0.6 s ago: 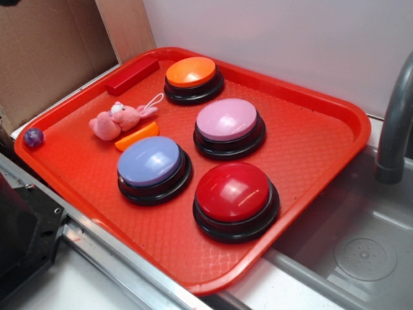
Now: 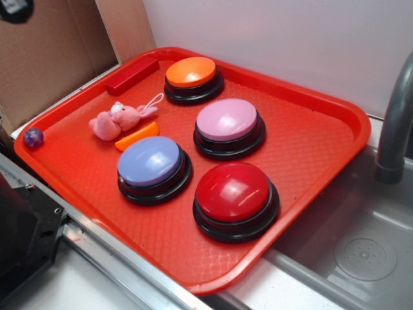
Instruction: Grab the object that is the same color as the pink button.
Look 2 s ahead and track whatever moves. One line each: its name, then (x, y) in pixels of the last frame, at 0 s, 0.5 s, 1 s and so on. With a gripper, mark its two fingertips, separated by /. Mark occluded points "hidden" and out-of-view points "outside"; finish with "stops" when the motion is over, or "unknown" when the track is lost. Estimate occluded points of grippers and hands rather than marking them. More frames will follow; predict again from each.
robot's right gripper: outside/(27, 13) (43, 56)/(80, 64) (85, 94)/(119, 98) (111, 121)/(143, 127) (114, 122)/(137, 126)

